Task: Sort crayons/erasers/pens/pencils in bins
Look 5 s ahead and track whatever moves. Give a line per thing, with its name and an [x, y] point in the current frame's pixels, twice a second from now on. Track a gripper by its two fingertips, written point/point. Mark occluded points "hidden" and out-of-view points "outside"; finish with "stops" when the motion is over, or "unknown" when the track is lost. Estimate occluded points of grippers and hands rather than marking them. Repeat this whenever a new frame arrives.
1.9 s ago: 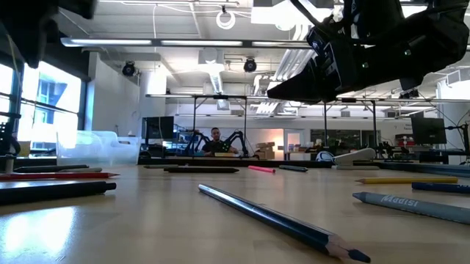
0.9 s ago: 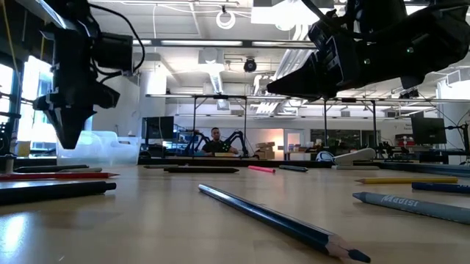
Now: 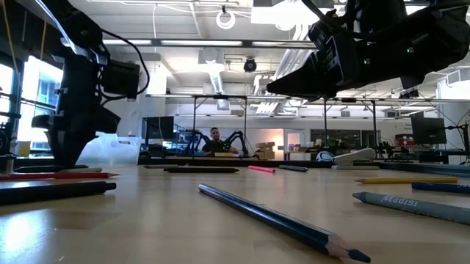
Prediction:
black pen: [51, 169] [82, 151] [107, 134] [114, 120] [118, 122] [114, 135] [108, 141] [105, 143] [104, 143] hidden hidden
robot's left gripper: [63, 171]/[68, 172] [76, 168]/[77, 168] [124, 125]/[125, 125] [129, 106]/[129, 106] [127, 118]/[128, 119] [121, 132]/[122, 132] [117, 138]/[117, 138] [114, 141]/[114, 141] [112, 142]/[113, 142] [111, 141]/[114, 142] [114, 133]/[117, 135]

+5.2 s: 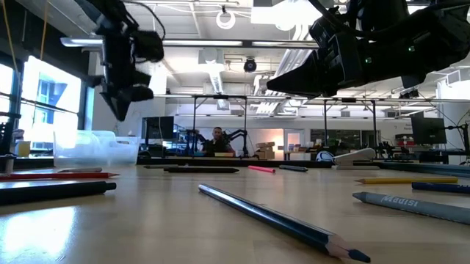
robot's left gripper: [121, 118]/[122, 119] [154, 83]/[155, 83] [176, 75]/[176, 75] [171, 70]/[171, 69] [167, 70]/[167, 70] [168, 69]/[168, 69] [168, 70]/[168, 69] [168, 70]/[168, 69] [168, 70]/[168, 69] [168, 70]/[168, 69] [168, 76]/[168, 76]
robot's right gripper: [267, 86]/[267, 86] [267, 86]/[267, 86] [266, 87]/[266, 87] [265, 84]/[265, 84] [251, 96]/[251, 96] [257, 101]/[266, 105] [268, 122]/[280, 125] [264, 153]/[280, 155] [266, 169]/[281, 169] [269, 172]/[280, 171] [275, 174]/[279, 174]

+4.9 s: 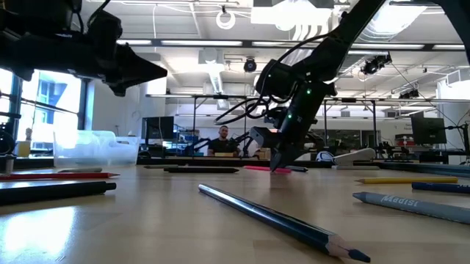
pink pen: [267, 169] [264, 169] [225, 142] [187, 151] [149, 160] [111, 169] [111, 169] [116, 169] [124, 170] stops
gray crayon: [79, 171] [79, 171] [79, 171] [71, 171] [63, 170] [54, 170] [49, 170] stops
robot's left gripper: [168, 74]/[168, 73] [170, 83]/[170, 82] [171, 80]/[171, 80] [171, 84]/[172, 73] [168, 109]/[169, 106] [119, 135]/[121, 135] [115, 154]/[122, 155] [113, 167]/[120, 169] [114, 171]/[118, 173] [110, 174]/[110, 174] [108, 170]/[108, 170]
robot's right gripper: [275, 174]/[279, 173] [273, 171]/[273, 171] [234, 143]/[234, 143] [213, 100]/[213, 100] [228, 115]/[228, 115] [264, 123]/[264, 123] [274, 94]/[274, 94] stops

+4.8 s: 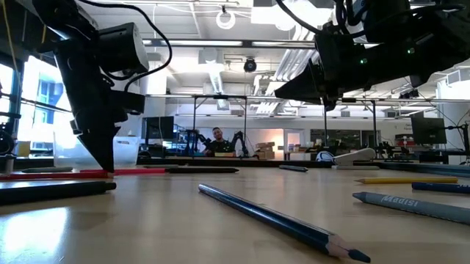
pink pen: [125, 171] [126, 166] [120, 171] [119, 171] [118, 171] [113, 157] [106, 140] [90, 142] [63, 173] stops
robot's left gripper: [109, 172]/[109, 172] [106, 164]/[106, 164] [101, 170]/[102, 170] [117, 166]/[120, 166] [114, 176]/[115, 177] [113, 170]/[113, 170] [118, 145]/[118, 145] [85, 127]/[85, 127] [61, 141]/[61, 141] [64, 161]/[64, 161] [127, 151]/[126, 151]

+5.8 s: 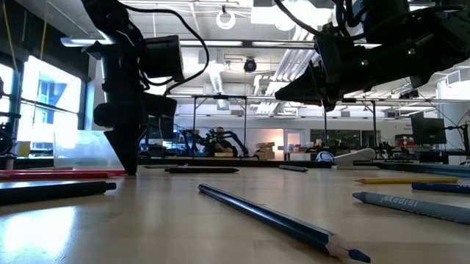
pink pen: [65, 172] [64, 169] [71, 153] [81, 106] [50, 39] hidden hidden hidden hidden hidden hidden
robot's left gripper: [133, 176]/[132, 177] [131, 173]/[131, 173] [141, 155]/[141, 155] [166, 108]/[166, 108] [127, 51]/[127, 51] outside outside outside outside outside [88, 41]/[88, 41]
robot's right gripper: [275, 96]/[275, 96] [275, 96]/[275, 96] [275, 96]/[275, 96] [275, 96]/[275, 96] [275, 97]/[275, 97] [275, 98]/[275, 98] [275, 97]/[275, 97] [275, 97]/[275, 97] [275, 98]/[275, 98] [275, 99]/[275, 99] [278, 108]/[278, 108]

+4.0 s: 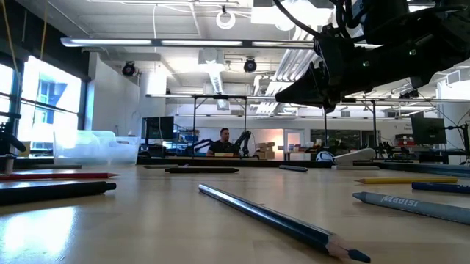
dark blue crayon: [443, 188] [443, 188] [443, 188] [443, 188] [443, 188] [442, 188] [442, 188] [442, 167] hidden hidden hidden
robot's left gripper: outside outside [88, 41]/[88, 41] [162, 43]/[162, 43] [169, 52]/[169, 52] stops
robot's right gripper: [275, 98]/[275, 98] [275, 99]/[275, 99] [278, 108]/[278, 108] [290, 121]/[290, 121] [396, 124]/[398, 127] [441, 174]/[446, 171] [451, 202]/[452, 198] [451, 189]/[451, 189] outside outside outside

